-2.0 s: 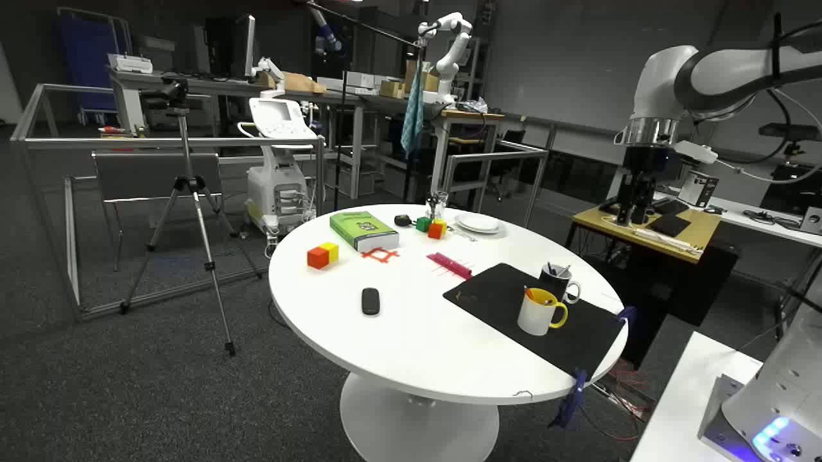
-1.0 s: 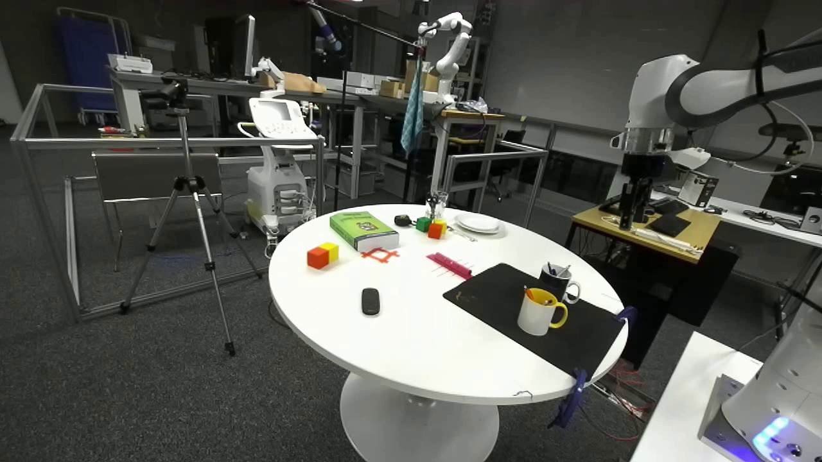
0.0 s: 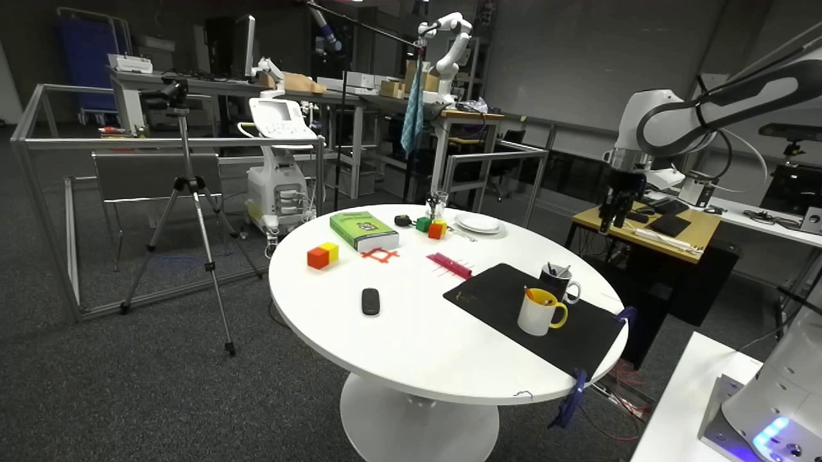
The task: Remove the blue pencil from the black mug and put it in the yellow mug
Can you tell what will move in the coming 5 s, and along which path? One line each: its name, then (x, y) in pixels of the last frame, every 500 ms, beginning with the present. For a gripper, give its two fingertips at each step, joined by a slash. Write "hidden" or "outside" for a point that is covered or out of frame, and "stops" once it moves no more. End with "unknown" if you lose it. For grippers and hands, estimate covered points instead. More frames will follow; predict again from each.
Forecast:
gripper: (616, 227)/(603, 234) (616, 229)/(603, 236) (603, 221)/(594, 231) (585, 214)/(584, 229) (575, 226)/(581, 241) (574, 229)/(581, 243) (562, 228)/(573, 243) (561, 237)/(576, 253) (552, 245)/(566, 260) (544, 253)/(559, 267) (542, 259)/(551, 269)

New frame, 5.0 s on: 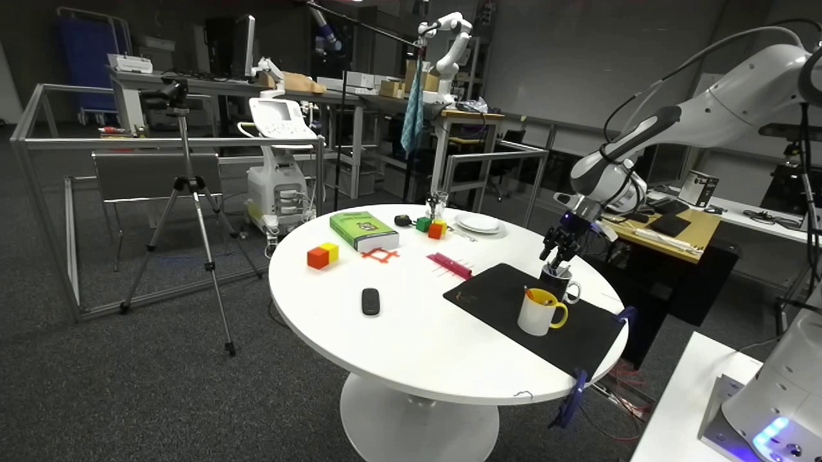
blue pencil: (552, 280) (552, 279) (551, 273) (548, 260) (547, 245) (541, 229) (534, 231) (534, 245) (536, 253) (540, 262) (544, 273)
gripper: (542, 259)/(551, 269) (544, 264)/(545, 265) (543, 259)/(544, 260) (542, 245)/(543, 246) (543, 226)/(544, 227) (541, 207)/(542, 208) (533, 209)/(534, 210) (531, 223)/(533, 223) (532, 226)/(534, 227) (535, 239)/(537, 240) (540, 252)/(542, 253)

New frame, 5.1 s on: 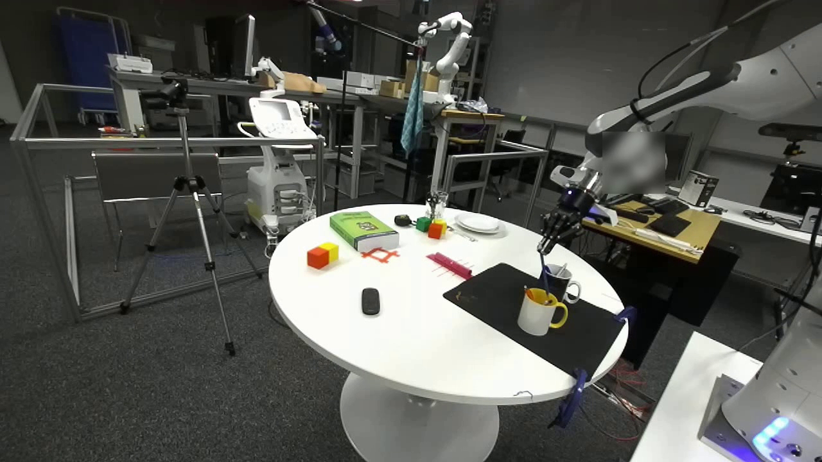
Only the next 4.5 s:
blue pencil: (545, 275) (542, 283) (538, 290) (538, 297) (541, 304) stops
gripper: (540, 253)/(542, 254) (541, 261)/(543, 262) (538, 269)/(541, 270) (541, 277)/(543, 278) (541, 281)/(551, 286) (535, 273)/(562, 286) (541, 255)/(570, 269) (559, 239)/(583, 253) (578, 214)/(595, 229) (596, 202)/(603, 217)

